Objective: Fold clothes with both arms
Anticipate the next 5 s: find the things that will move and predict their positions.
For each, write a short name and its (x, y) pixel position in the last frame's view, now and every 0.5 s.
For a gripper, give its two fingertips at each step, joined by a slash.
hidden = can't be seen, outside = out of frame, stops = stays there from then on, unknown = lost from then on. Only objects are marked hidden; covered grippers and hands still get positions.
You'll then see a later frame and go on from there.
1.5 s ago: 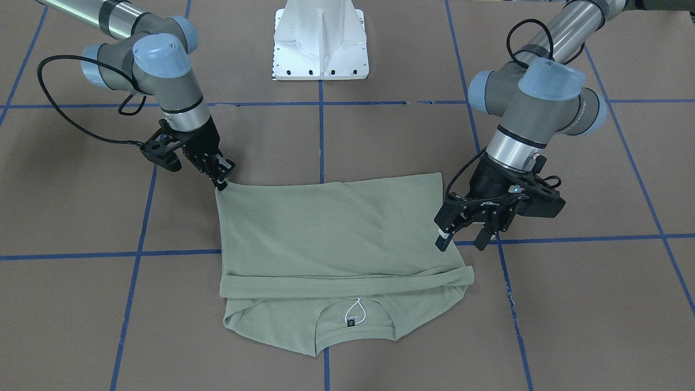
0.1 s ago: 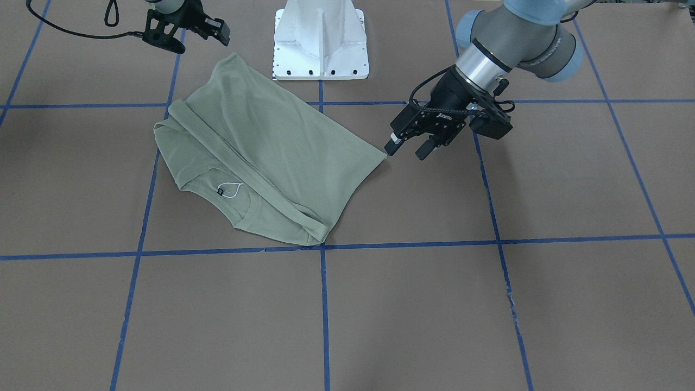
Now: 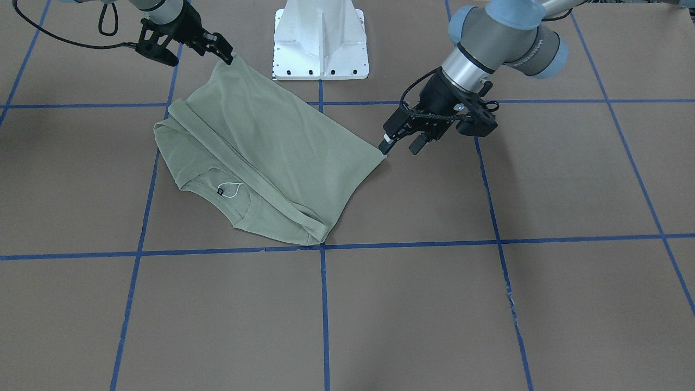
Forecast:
sage green t-shirt: (264, 156) (264, 156) (264, 156) (264, 156) (282, 169) (308, 187) (330, 210) (350, 236) (354, 241) stops
robot's left gripper: (410, 154)/(382, 152) (393, 140)/(366, 146) (390, 143)/(365, 150) (386, 149)/(368, 154) (381, 157)/(377, 158) (417, 205)/(417, 205) (438, 296)/(437, 296) (446, 311)/(432, 316) (461, 272)/(438, 275) (471, 254)/(450, 257) (474, 251)/(453, 253)
robot's right gripper: (231, 63)/(206, 55) (213, 145)/(188, 133) (201, 180)/(176, 165) (201, 186)/(175, 170) (203, 191)/(177, 175) (205, 191)/(179, 175) (214, 190)/(188, 174) (254, 175)/(225, 164) (298, 150)/(266, 144) (318, 134)/(285, 134) (312, 134)/(287, 137)

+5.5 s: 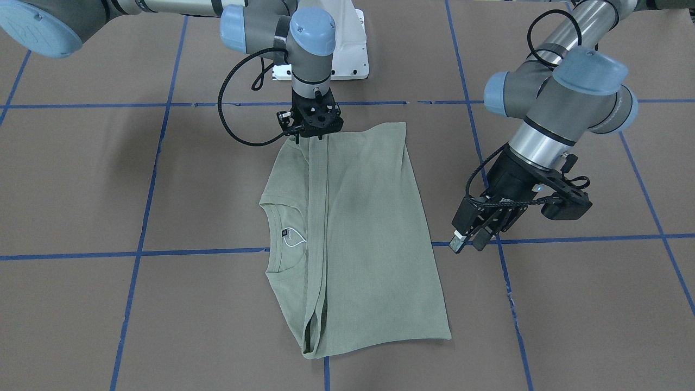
robot's right gripper: (319, 137)/(297, 142) (325, 144)/(304, 149) (327, 145)/(304, 149) (332, 147)/(308, 152) (317, 146)/(293, 150) (278, 144)/(253, 150) (254, 145)/(228, 152) (264, 149)/(234, 152) (279, 160)/(251, 151) (275, 165)/(253, 153) (269, 163)/(255, 155)

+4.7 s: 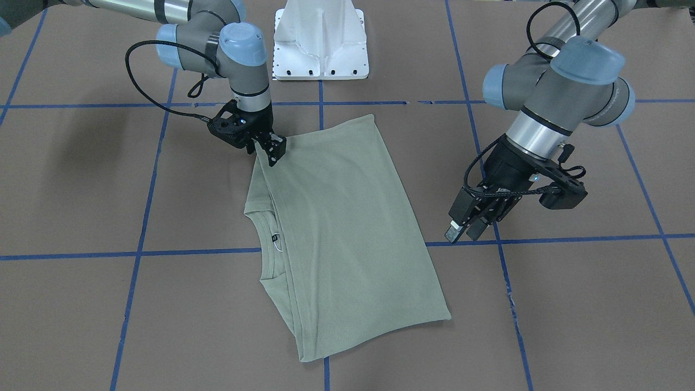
sage green t-shirt: (342, 239) (342, 239) (342, 239) (343, 234) (343, 230) (342, 227) (341, 225) (341, 223) (339, 218) (334, 209) (330, 202)
robot's left gripper: (470, 239)/(450, 241) (470, 238)/(450, 241) (469, 238)/(449, 240) (464, 236)/(445, 238) (410, 185)/(394, 188) (393, 128)/(375, 132) (395, 112)/(378, 118) (392, 115)/(381, 119) (384, 112)/(383, 112) (373, 82)/(372, 82) (378, 108)/(377, 108)
robot's right gripper: (273, 164)/(252, 153) (270, 163)/(256, 155) (272, 159)/(262, 154) (270, 154)/(268, 153) (280, 137)/(278, 137) (284, 128)/(282, 127) (283, 127)/(280, 126) (282, 127)/(280, 126) (282, 123)/(280, 122) (274, 100)/(272, 99) (268, 131)/(266, 130)

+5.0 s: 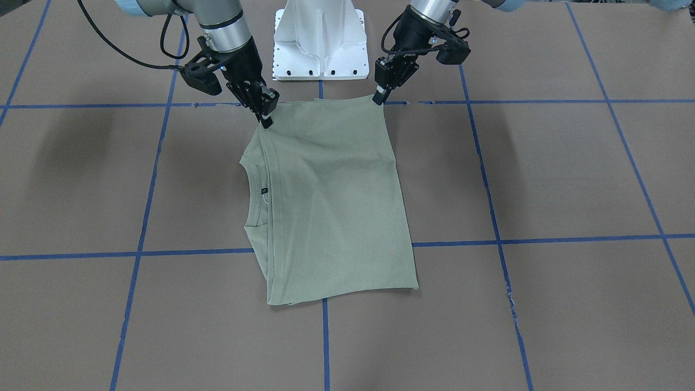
sage green t-shirt: (330, 201) (335, 218) (340, 234) (341, 244) stops
robot's left gripper: (377, 106)/(377, 106) (396, 162)/(395, 162) (416, 223)/(415, 224) (453, 288)/(443, 292) (489, 301)/(465, 311) (517, 287)/(491, 291) (553, 285)/(526, 288) (562, 280)/(525, 283) stops
robot's right gripper: (268, 129)/(266, 128) (272, 194)/(270, 193) (274, 248)/(272, 246) (261, 293)/(238, 282) (189, 327)/(146, 312) (241, 294)/(205, 282) (308, 239)/(305, 239) (328, 242)/(328, 242) (319, 252)/(319, 252) (278, 292)/(278, 292) (292, 298)/(292, 298)

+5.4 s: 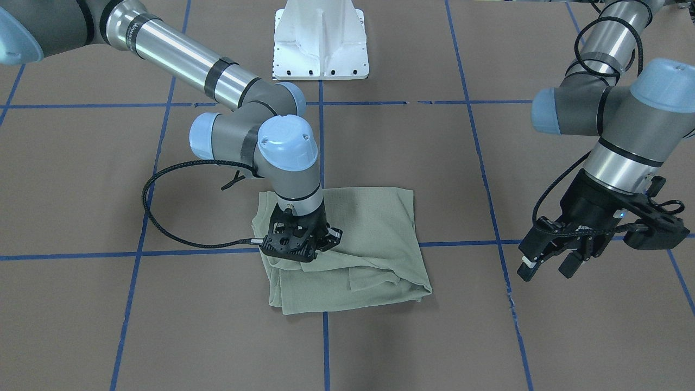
robot's left gripper: (562, 276)/(524, 278) (562, 275)/(524, 278) (564, 270)/(526, 272) (565, 267)/(527, 268) (563, 265)/(525, 266) (607, 262)/(563, 257) outside outside outside outside outside
robot's right gripper: (315, 255)/(315, 255) (323, 232)/(323, 232) (302, 255)/(302, 255) (259, 309)/(259, 309) (237, 320)/(237, 320) (100, 307)/(100, 307) outside outside outside outside outside

